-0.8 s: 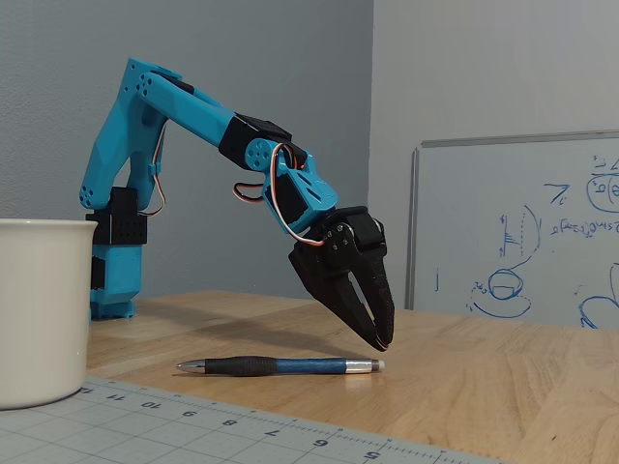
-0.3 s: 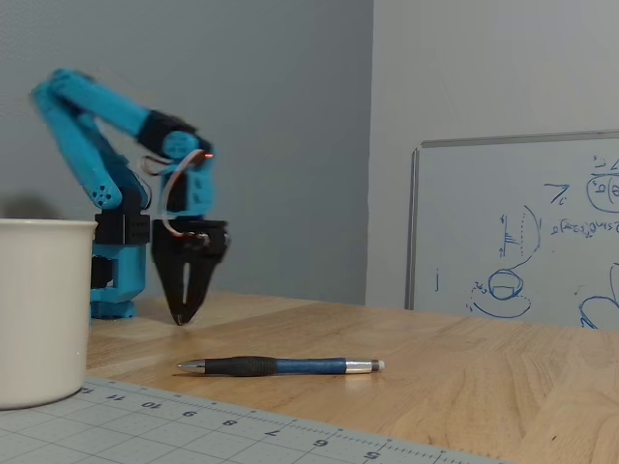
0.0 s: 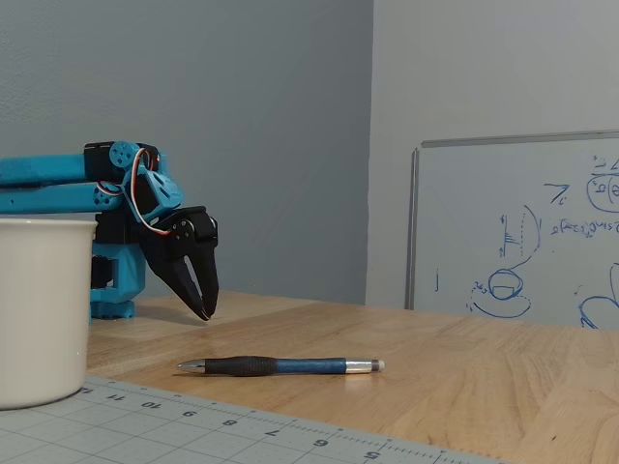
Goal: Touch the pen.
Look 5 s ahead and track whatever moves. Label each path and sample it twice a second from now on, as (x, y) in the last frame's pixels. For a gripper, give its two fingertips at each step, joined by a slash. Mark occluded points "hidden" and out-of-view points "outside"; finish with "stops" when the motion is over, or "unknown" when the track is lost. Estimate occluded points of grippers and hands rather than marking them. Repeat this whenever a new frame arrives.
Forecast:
blue pen with black grip: (280, 366) (280, 366) (280, 366) (280, 366) (280, 366) (280, 366) (280, 366) (280, 366) (280, 366) (273, 364) (264, 364)
gripper: (209, 319)/(210, 319) (212, 317)/(212, 317) (229, 291)/(229, 291) (248, 246)/(248, 246) (227, 289)/(227, 289) (268, 337)/(268, 337) (268, 331)/(268, 331) (256, 354)/(257, 354) (256, 354)/(256, 354) (255, 361)/(255, 361) (264, 361)/(264, 361)

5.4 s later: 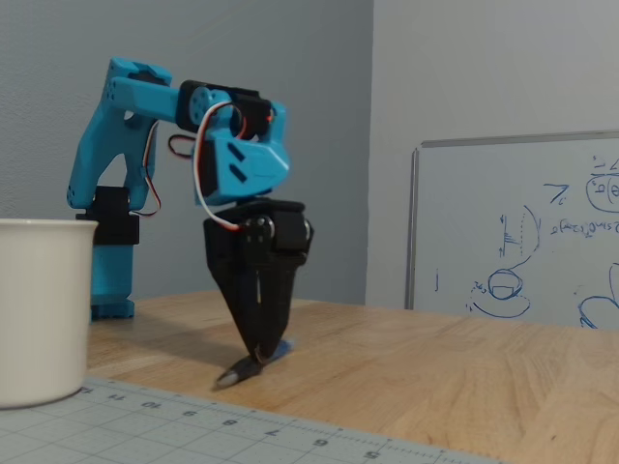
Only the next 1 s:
blue pen with black grip: (256, 364) (280, 367) (283, 368)

